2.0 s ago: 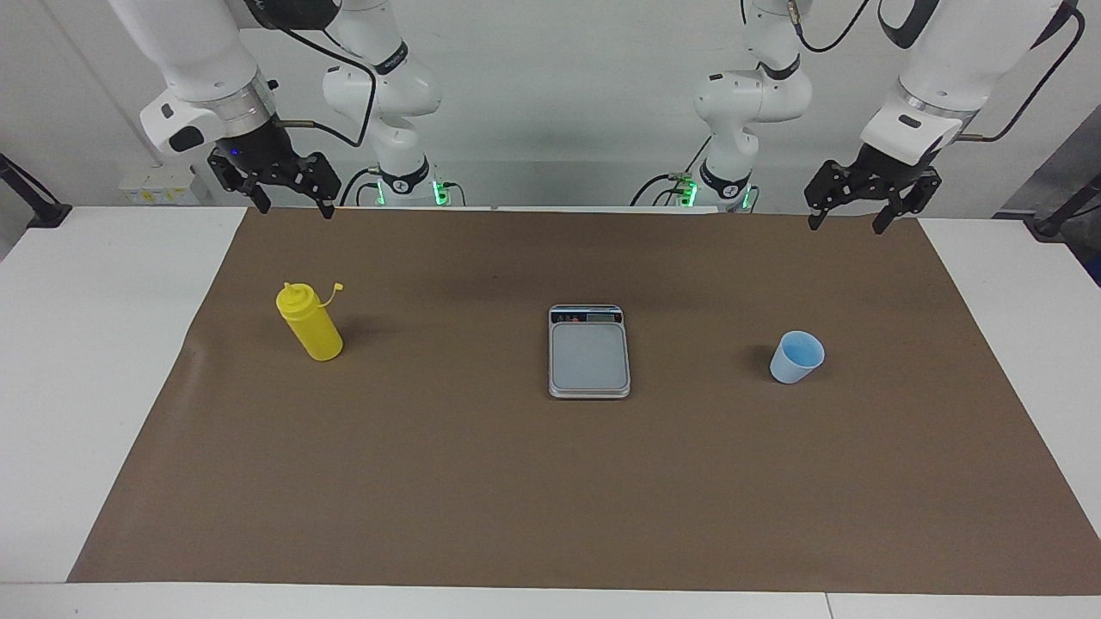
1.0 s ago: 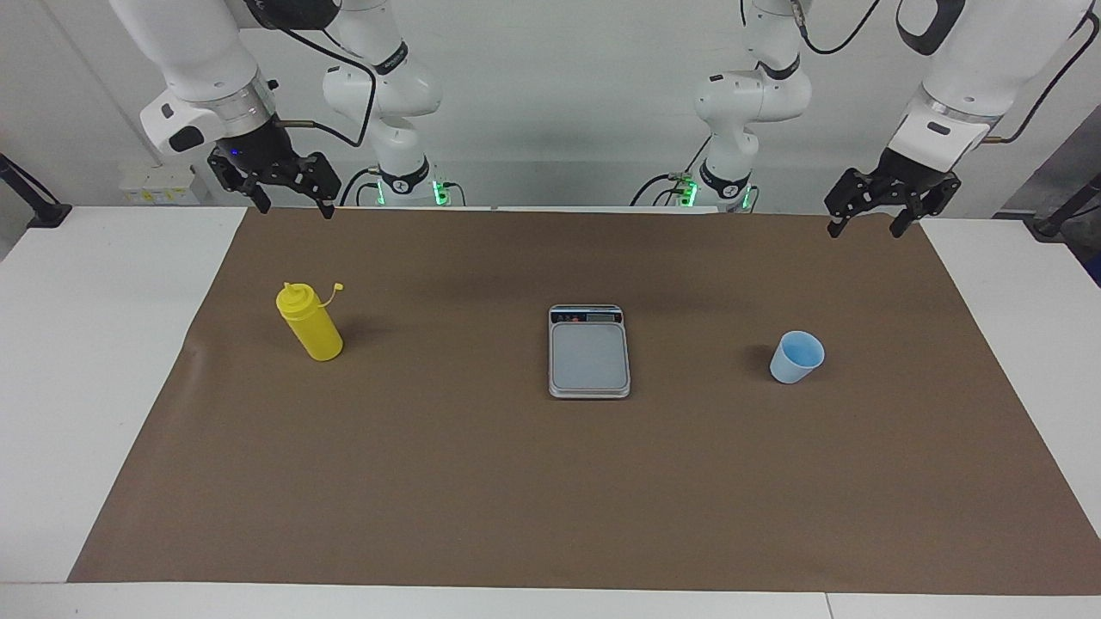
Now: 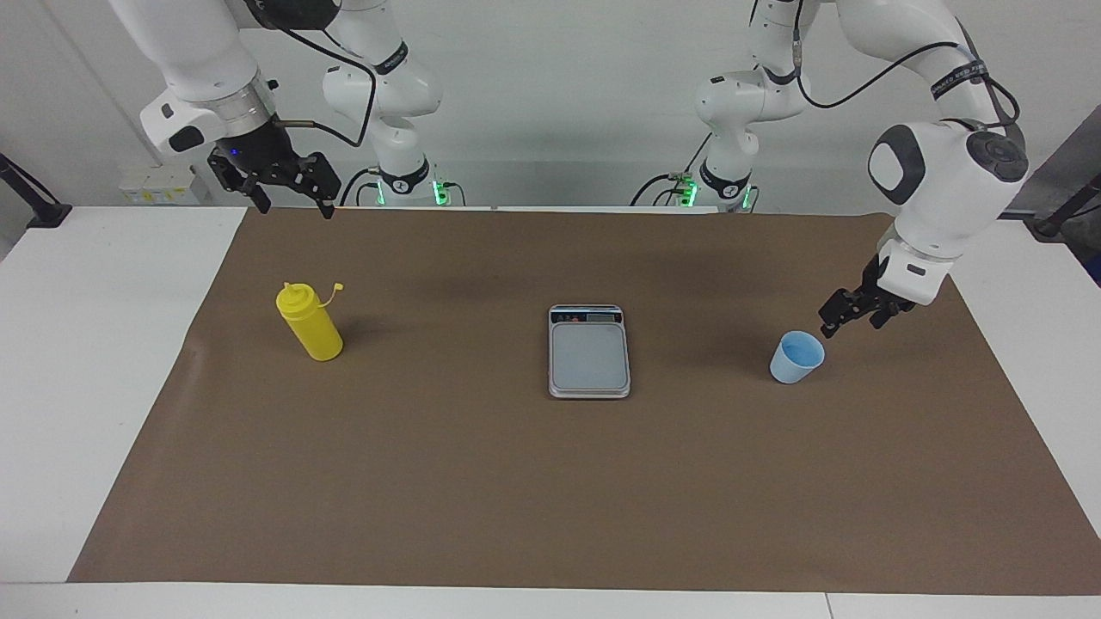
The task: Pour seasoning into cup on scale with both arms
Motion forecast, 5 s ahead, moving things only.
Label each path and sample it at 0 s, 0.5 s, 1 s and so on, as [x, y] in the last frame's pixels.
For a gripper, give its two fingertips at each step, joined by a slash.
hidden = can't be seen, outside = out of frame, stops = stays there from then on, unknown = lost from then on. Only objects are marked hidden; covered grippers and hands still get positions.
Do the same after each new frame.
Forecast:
light blue cup: [796, 356] [796, 356] [796, 356] [796, 356] [799, 356] [790, 334] [712, 313] [626, 323] [589, 337] stops
robot's left gripper: [831, 333]/[876, 324] [821, 346]/[861, 333] [804, 348]/[843, 336] [800, 351]/[828, 342] [813, 353]/[814, 353] [817, 335]/[818, 335] [729, 312]/[730, 312] [642, 323]/[644, 323] [604, 336]/[606, 336] [603, 338]/[604, 338] [603, 343]/[628, 340]
robot's right gripper: [268, 208]/[327, 213] [268, 208]/[327, 213] [268, 208]/[327, 213] [268, 208]/[327, 213] [270, 206]/[328, 211] [270, 206]/[328, 211] [267, 206]/[325, 211] [249, 207]/[305, 215] [218, 252]/[261, 273] [216, 317]/[245, 345] [248, 329]/[269, 359]

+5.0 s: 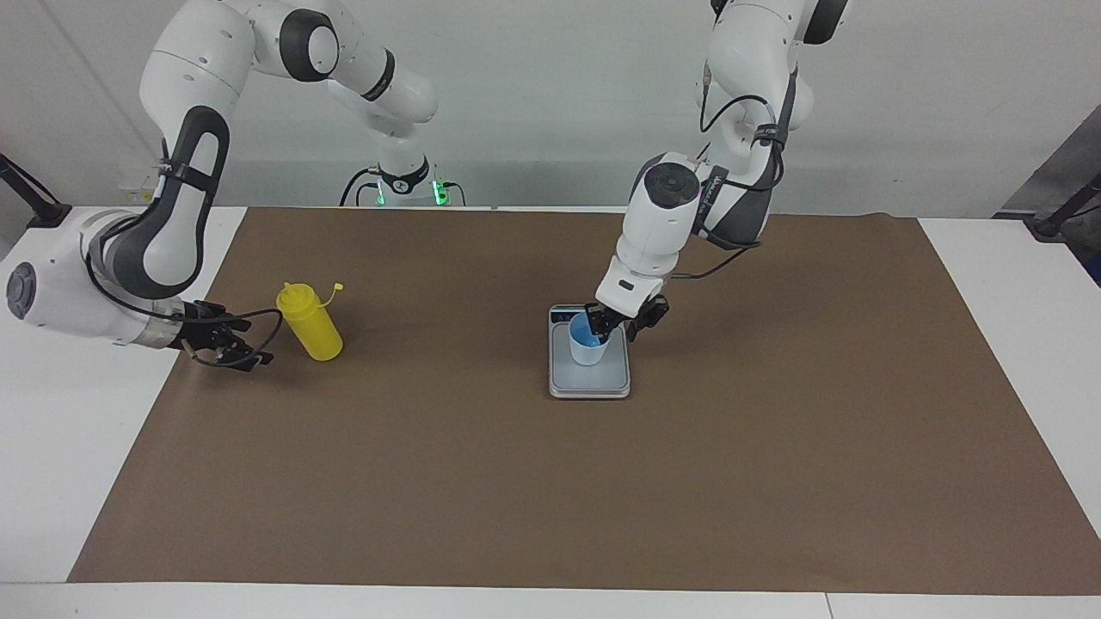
yellow squeeze bottle: [310, 323] [310, 323] [310, 323] [313, 320] [305, 316] [306, 319] [358, 346] [435, 374] [505, 388] [552, 400] [565, 400]
robot's left gripper: [604, 344]/[630, 340] [696, 321]/[746, 316] [784, 267]/[840, 266] [792, 237]/[850, 238] [794, 234]/[852, 234] [796, 231]/[854, 232] [796, 231]/[855, 232] [797, 231]/[856, 232] [805, 231]/[863, 231] stops
robot's right gripper: [249, 329]/[270, 359] [285, 315]/[303, 347] [301, 307]/[317, 340] [315, 311]/[324, 335] [308, 309]/[315, 331] [304, 311]/[306, 333] [360, 342]/[360, 367] [432, 372]/[431, 396] [502, 385]/[504, 405] [544, 406]/[557, 419] [556, 403]/[576, 412]

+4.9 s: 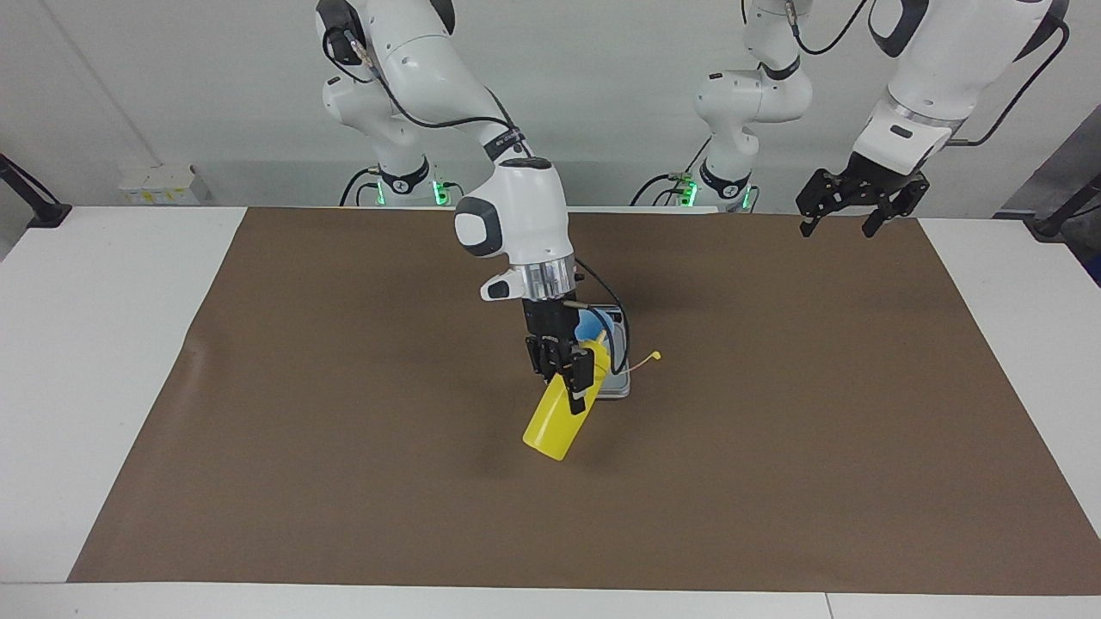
yellow squeeze bottle: [566, 401] [561, 397] [573, 382] [560, 387] [557, 385] [552, 380] [536, 366] [510, 345] [458, 294] [386, 271] [341, 277]
robot's right gripper: [558, 403]/[576, 412] [551, 400]/[573, 405] [564, 385]/[587, 388] [548, 389]/[572, 392] [548, 384]/[572, 388] [542, 381]/[566, 384] [534, 363]/[549, 367] [510, 352]/[518, 360] [458, 296]/[462, 311] [384, 267]/[385, 286] [345, 275]/[344, 296]

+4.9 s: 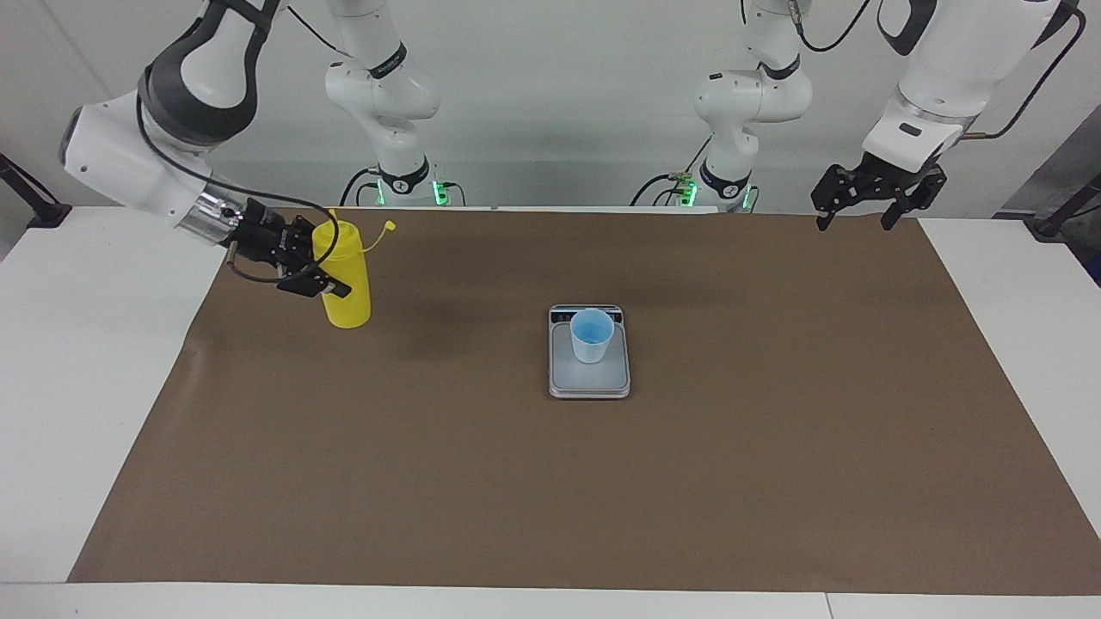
yellow squeeze bottle: [342, 273] [335, 307] [326, 327] [314, 334] [304, 338] stops
robot's right gripper: [350, 270]/[349, 291] [344, 305]/[345, 326] [331, 326]/[333, 347] [317, 326]/[317, 351] [291, 321]/[288, 357] [255, 307]/[259, 340] [260, 286]/[282, 313] [301, 269]/[341, 288] [329, 243]/[379, 255] [327, 216]/[382, 227] [320, 221]/[377, 230]

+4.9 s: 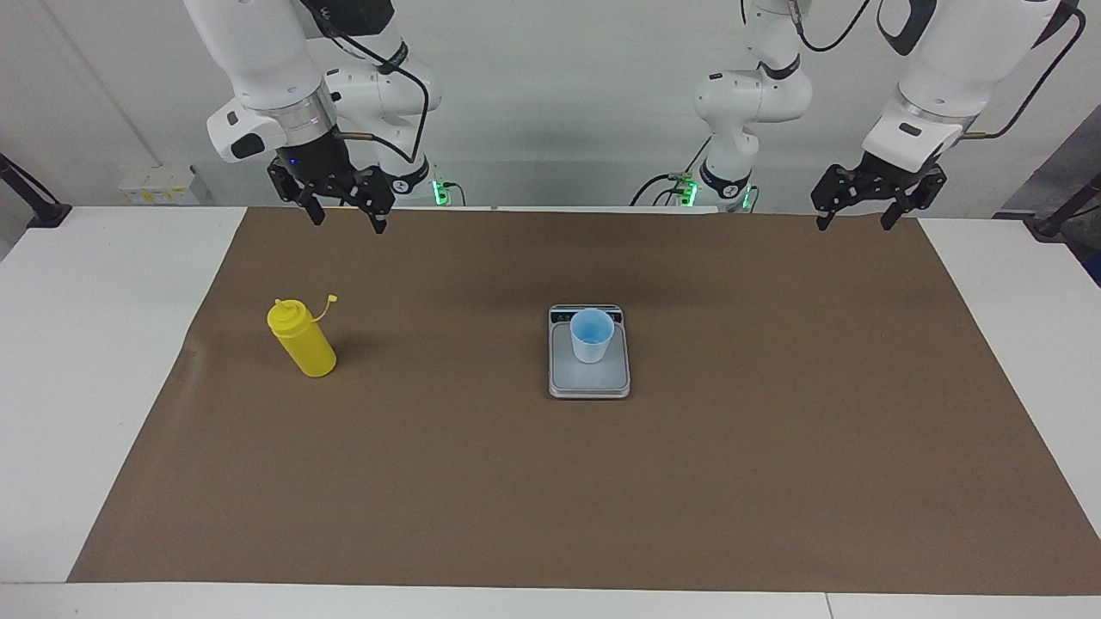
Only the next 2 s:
robot's right gripper: [322, 221]/[379, 228] [314, 222]/[371, 230] [313, 223]/[370, 229] [300, 225]/[361, 230] [301, 225]/[362, 230]

